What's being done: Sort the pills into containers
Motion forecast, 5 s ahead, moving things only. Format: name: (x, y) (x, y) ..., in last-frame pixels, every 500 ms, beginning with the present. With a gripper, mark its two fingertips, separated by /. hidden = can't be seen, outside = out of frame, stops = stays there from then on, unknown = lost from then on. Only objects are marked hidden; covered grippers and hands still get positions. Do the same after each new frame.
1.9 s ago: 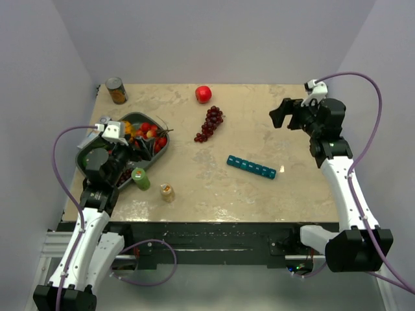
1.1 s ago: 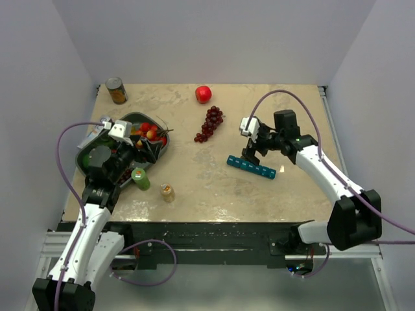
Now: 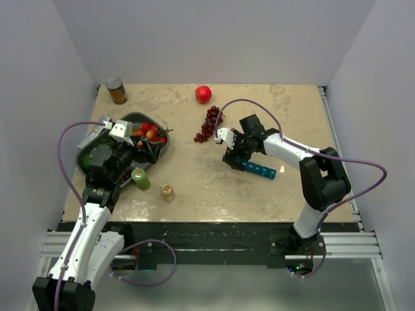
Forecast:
robot's left gripper: (141, 136)/(162, 142) (141, 136)/(162, 142) (142, 136)/(163, 143) (143, 137)/(163, 143) (189, 149)/(189, 149) (222, 149)/(228, 167) (228, 148)/(224, 169) (236, 154)/(232, 168) (237, 158)/(234, 166) stops
robot's right gripper: (233, 167)/(238, 149) (236, 167)/(242, 149) (248, 167)/(254, 150) (257, 164)/(264, 149) (266, 164)/(268, 161) (265, 166)/(268, 162) (265, 167)/(267, 163) (267, 167)/(270, 163) (266, 167)/(267, 164) (265, 164)/(266, 163) (268, 175)/(268, 175)

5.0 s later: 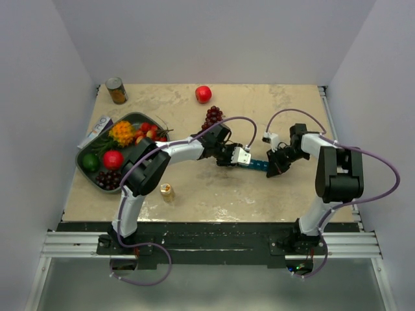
teal weekly pill organizer: (252, 165) (252, 165) (252, 165) (252, 165) (252, 165) (252, 165) (250, 168) (247, 172) (246, 175) stops
robot's left gripper: (236, 157)/(234, 166) (236, 157)/(234, 166) (236, 157)/(234, 166) (237, 152)/(234, 170) (226, 145)/(226, 165) (211, 148)/(213, 169) (213, 153)/(214, 173) (219, 160)/(219, 179) (222, 164)/(222, 182) (220, 165)/(221, 183) (223, 163)/(223, 181)
robot's right gripper: (268, 175)/(268, 175) (270, 156)/(271, 155) (272, 166)/(272, 166) (265, 170)/(270, 153) (253, 175)/(252, 154) (250, 171)/(250, 153) (250, 169)/(250, 158) (247, 175)/(246, 166) (245, 182)/(244, 171) (255, 178)/(255, 162) (261, 183)/(260, 169)

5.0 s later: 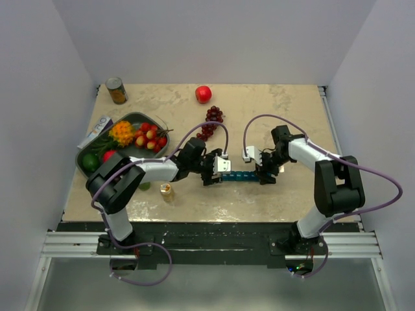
teal weekly pill organizer: (245, 176) (245, 176) (245, 176) (245, 176) (245, 175) (245, 174) (245, 174) (245, 173) (244, 173) (244, 173) (244, 167)
robot's left gripper: (223, 163)/(223, 181) (225, 166)/(225, 182) (226, 171)/(226, 180) (226, 171)/(227, 180) (226, 171)/(227, 179) (224, 164)/(226, 173) (221, 155)/(226, 164) (216, 153)/(223, 161) (215, 154)/(223, 162) (217, 142)/(224, 152) (193, 124)/(207, 140)
robot's right gripper: (261, 183)/(260, 169) (260, 183)/(259, 171) (260, 181)/(259, 172) (260, 181)/(260, 172) (260, 181)/(260, 172) (259, 180)/(258, 171) (259, 180)/(258, 171) (258, 180)/(258, 170) (258, 180)/(258, 170) (258, 181)/(258, 169) (259, 169)/(259, 155)

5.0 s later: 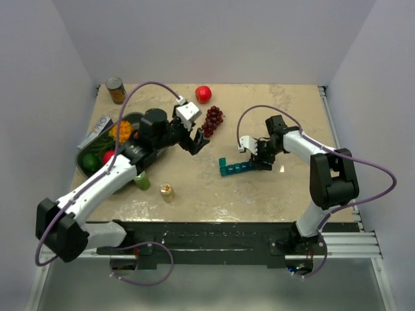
clear bottle of yellow pills: (167, 192) (167, 192) (167, 192) (167, 192) (167, 192) (167, 192) (178, 191) (203, 182) (219, 168) (230, 155) (232, 155)
pill bottle cap with orange label: (166, 189) (166, 189) (166, 189) hidden hidden hidden hidden (197, 180) (210, 165) (221, 154) (223, 152)
robot's left gripper: (195, 125)/(209, 140) (160, 149)/(181, 157) (152, 177)/(173, 180) (160, 189)/(176, 192) (160, 188)/(175, 191) (161, 188)/(173, 190) (164, 187)/(174, 189) (197, 177)/(204, 181) (208, 162)/(214, 167) (217, 151)/(223, 155) (221, 150)/(226, 153)
robot's right gripper: (259, 169)/(259, 156) (259, 165)/(260, 145) (242, 156)/(249, 135) (241, 162)/(247, 142) (240, 163)/(247, 142) (240, 163)/(246, 142) (240, 166)/(244, 144) (236, 179)/(236, 156) (238, 177)/(237, 153) (237, 174)/(236, 149) (231, 165)/(231, 153)

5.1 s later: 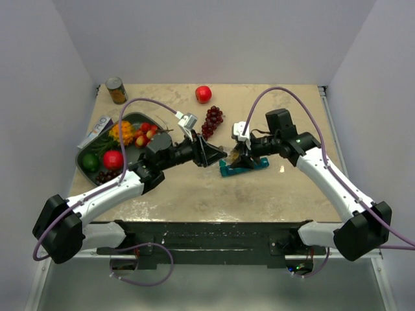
clear bottle of yellow pills: (232, 155) (230, 161) (231, 171) (231, 172) (231, 171) (232, 168) (232, 166) (231, 172) stops
pill bottle cap with orange label: (223, 152) (221, 158) (222, 170) (222, 170) (223, 170) (224, 166) (223, 163) (223, 171) stops
robot's left gripper: (221, 150)/(226, 153) (206, 145)/(215, 164) (216, 160)/(218, 187) (225, 162)/(226, 180) (225, 164)/(226, 176) (222, 165)/(228, 165) (212, 172)/(222, 173) (205, 165)/(210, 191) (221, 161)/(223, 184) (225, 169)/(226, 178) (221, 170)/(225, 176)
robot's right gripper: (231, 164)/(231, 154) (233, 172)/(232, 159) (235, 180)/(232, 167) (235, 181)/(232, 168) (235, 182)/(233, 169) (235, 176)/(235, 164) (235, 174)/(236, 161) (236, 181)/(234, 168) stops

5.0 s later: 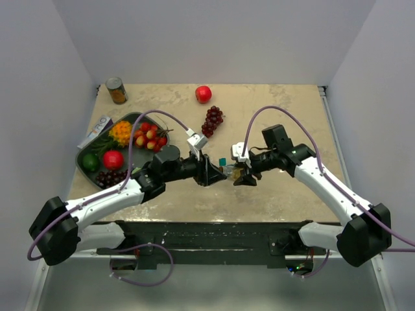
clear bottle of yellow pills: (231, 172) (231, 172) (231, 172) (231, 173) (231, 174) (232, 174) (232, 173) (233, 171) (237, 164) (244, 150) (246, 131)
robot's left gripper: (221, 171)/(225, 175) (213, 178)/(221, 176) (194, 165)/(203, 181) (194, 154)/(202, 178) (220, 162)/(221, 187) (224, 161)/(225, 184) (227, 167)/(228, 177) (217, 162)/(222, 167) (190, 167)/(197, 167) (179, 178)/(189, 179) (179, 179)/(195, 182)
robot's right gripper: (234, 182)/(233, 170) (235, 182)/(234, 169) (236, 182)/(235, 169) (236, 183)/(234, 170) (236, 183)/(234, 171) (236, 183)/(234, 171) (236, 184)/(235, 171) (236, 181)/(235, 169) (244, 167)/(247, 156) (250, 154)/(256, 145) (242, 126)/(246, 116)

